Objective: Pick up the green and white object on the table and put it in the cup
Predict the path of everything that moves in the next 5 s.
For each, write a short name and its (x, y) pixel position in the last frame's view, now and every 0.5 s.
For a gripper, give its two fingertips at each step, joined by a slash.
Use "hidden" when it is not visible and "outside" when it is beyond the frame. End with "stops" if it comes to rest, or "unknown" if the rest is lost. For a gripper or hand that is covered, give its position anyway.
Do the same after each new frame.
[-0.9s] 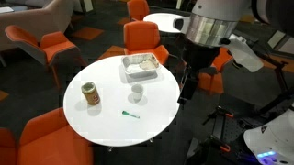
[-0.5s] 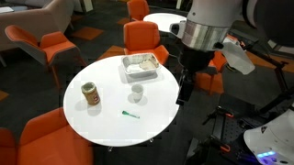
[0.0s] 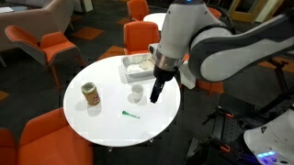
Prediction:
green and white marker: (131, 115) (131, 115) (131, 115) (131, 115) (131, 115) (131, 115) (131, 115) (133, 111) (138, 101) (144, 91) (146, 87)
gripper: (158, 86)/(153, 101) (147, 94)/(142, 107) (142, 100)/(137, 112) (140, 105)/(136, 116) (140, 110)/(137, 119) (139, 113)/(137, 120) (138, 117)/(138, 119) (135, 114)/(135, 116) (146, 98)/(145, 99) (153, 87)/(152, 89) (153, 88)/(152, 89)

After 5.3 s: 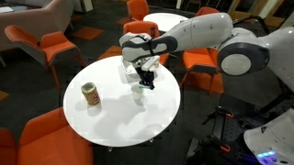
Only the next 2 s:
green and white marker: (146, 87) (141, 88) (139, 90) (138, 91) (138, 93)
gripper: (153, 88)/(152, 89) (150, 90)/(149, 91) (146, 86)/(140, 89) (137, 80)/(126, 84) (133, 78)/(123, 82)

